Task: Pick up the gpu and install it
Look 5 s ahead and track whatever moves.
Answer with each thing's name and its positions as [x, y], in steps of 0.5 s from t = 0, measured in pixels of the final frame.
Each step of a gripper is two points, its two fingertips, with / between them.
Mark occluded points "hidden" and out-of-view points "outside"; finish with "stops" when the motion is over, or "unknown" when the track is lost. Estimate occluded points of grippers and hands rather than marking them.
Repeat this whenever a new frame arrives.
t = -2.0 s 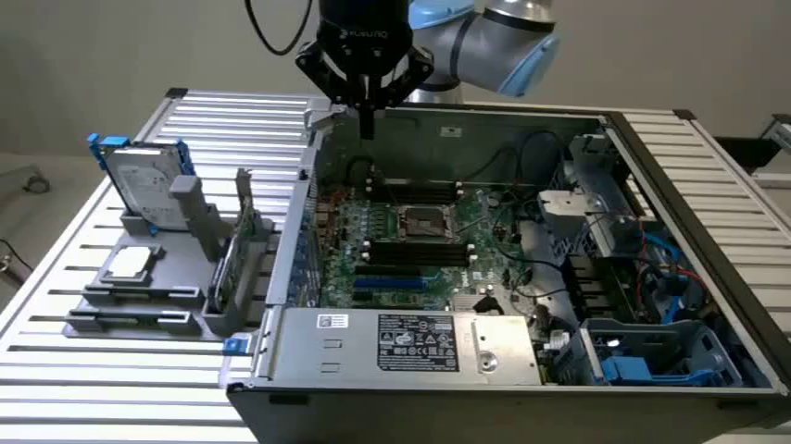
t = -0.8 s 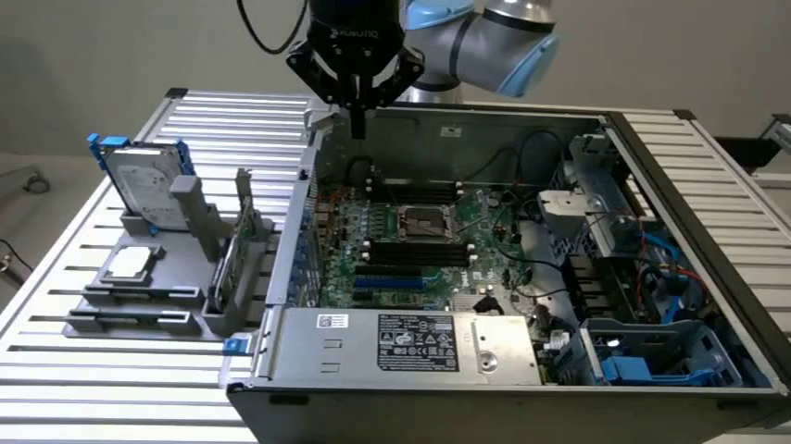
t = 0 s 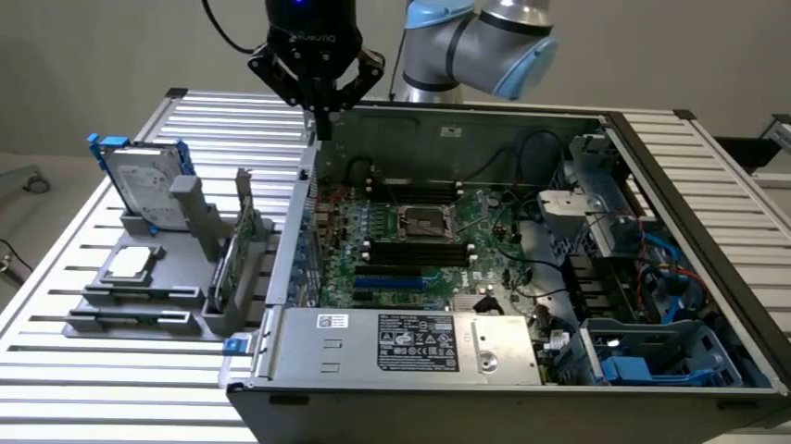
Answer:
gripper: [325, 135]/[324, 135] [304, 136]/[304, 136] [284, 138]/[284, 138] [264, 140]/[264, 140] [245, 142]/[245, 142] [226, 145]/[225, 145] [217, 149]/[217, 149] stops

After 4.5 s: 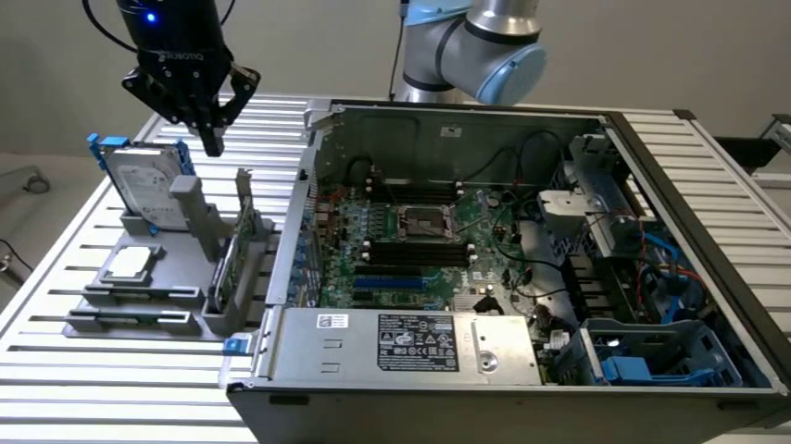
gripper: [215, 151]/[215, 151] [217, 152]/[213, 152] [225, 154]/[205, 154] [227, 163]/[203, 162] [226, 173]/[202, 173] [223, 183]/[200, 183] [223, 192]/[199, 192] [224, 200]/[201, 199] [225, 210]/[202, 209] [225, 222]/[202, 221] [227, 232]/[205, 230]

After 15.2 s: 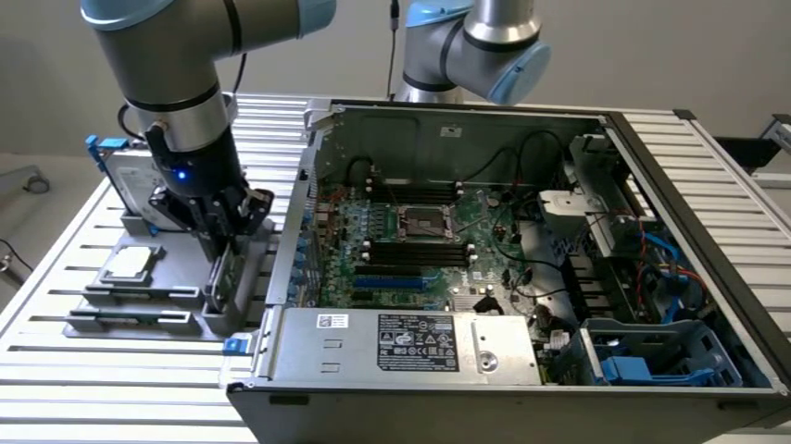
graphics card: [230, 255] [226, 247] [222, 239] [218, 231] [214, 223] [215, 210] [220, 195] [225, 180] [230, 165] [250, 165] [270, 164]
gripper: [236, 248]/[223, 247] [234, 241]/[221, 241] [231, 232]/[217, 232] [226, 220]/[212, 219] [221, 206]/[207, 206] [216, 192]/[201, 191] [211, 176]/[195, 175] [218, 159]/[202, 158] [235, 142]/[218, 141] [255, 131]/[237, 130] [278, 131]/[261, 130]

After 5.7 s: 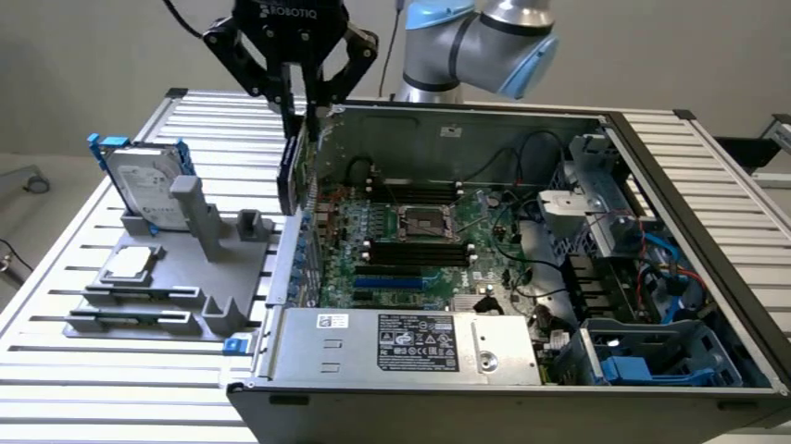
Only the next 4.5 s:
graphics card: [298, 163] [323, 170] [347, 177] [372, 183] [391, 189] [406, 193] [422, 198] [434, 201] stops
gripper: [312, 134]/[295, 133] [337, 141]/[320, 140] [360, 150]/[344, 148] [383, 158]/[367, 157] [406, 166]/[390, 165] [427, 174]/[412, 173] [437, 176]/[422, 175] stops

